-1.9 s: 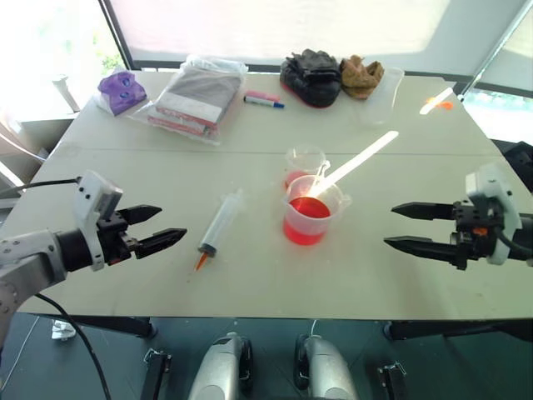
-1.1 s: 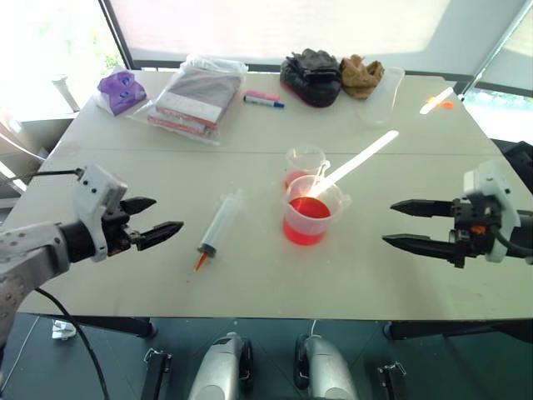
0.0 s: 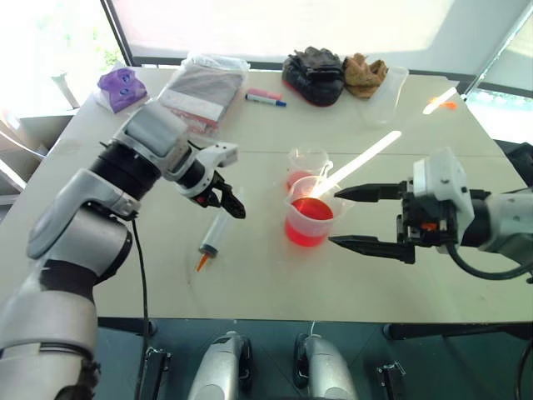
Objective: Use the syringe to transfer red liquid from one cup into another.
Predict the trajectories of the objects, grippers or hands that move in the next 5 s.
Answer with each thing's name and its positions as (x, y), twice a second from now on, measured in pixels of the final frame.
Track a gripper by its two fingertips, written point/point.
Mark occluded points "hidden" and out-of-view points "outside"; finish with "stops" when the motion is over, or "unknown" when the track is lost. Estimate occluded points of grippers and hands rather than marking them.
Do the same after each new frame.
clear syringe with orange tip: (221, 227) (221, 227) (272, 159) (323, 92) (351, 105) (348, 150) (337, 171) (332, 175) (331, 172) (333, 151) (340, 106)
left gripper: (244, 217)/(220, 204) (239, 222)/(218, 209) (292, 153)/(272, 142) (344, 83)/(325, 75) (371, 104)/(347, 88) (366, 154)/(343, 132) (355, 176)/(335, 155) (348, 183)/(329, 163) (344, 184)/(324, 164) (347, 163)/(327, 145) (357, 110)/(337, 96)
right gripper: (327, 238)/(333, 195) (325, 230)/(334, 188) (374, 149)/(398, 111) (423, 67)/(462, 33) (418, 52)/(460, 15) (374, 94)/(408, 56) (347, 129)/(370, 99) (339, 136)/(348, 121) (337, 129)/(341, 122) (344, 126)/(352, 116) (363, 131)/(381, 112)

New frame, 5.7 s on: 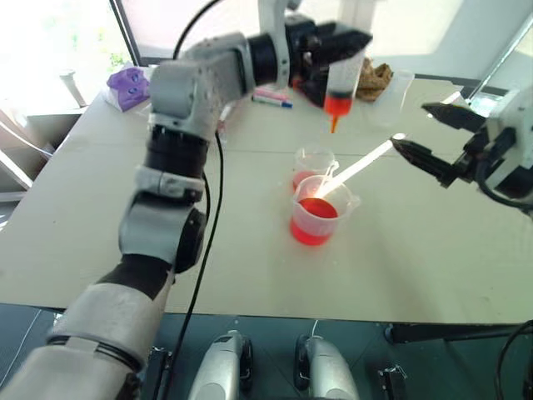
clear syringe with orange tip: (350, 43) (332, 81) (331, 101) (328, 107) (325, 109) (326, 114) (319, 119) (314, 107) (293, 125) (262, 170) (230, 215)
left gripper: (372, 37)/(351, 28) (345, 88)/(327, 75) (346, 107)/(326, 93) (341, 115)/(322, 100) (337, 118)/(319, 102) (339, 121)/(320, 104) (333, 122)/(314, 106) (324, 110)/(307, 93) (303, 126)/(288, 112) (274, 168)/(259, 157) (246, 209)/(231, 203)
right gripper: (390, 138)/(421, 106) (385, 67)/(426, 31) (353, 46)/(387, 7) (343, 54)/(369, 18) (336, 52)/(339, 46) (334, 62)/(338, 56) (328, 73)/(332, 65) (314, 87)/(335, 56) (312, 129)/(341, 83) (323, 187)/(343, 140) (334, 244)/(345, 197)

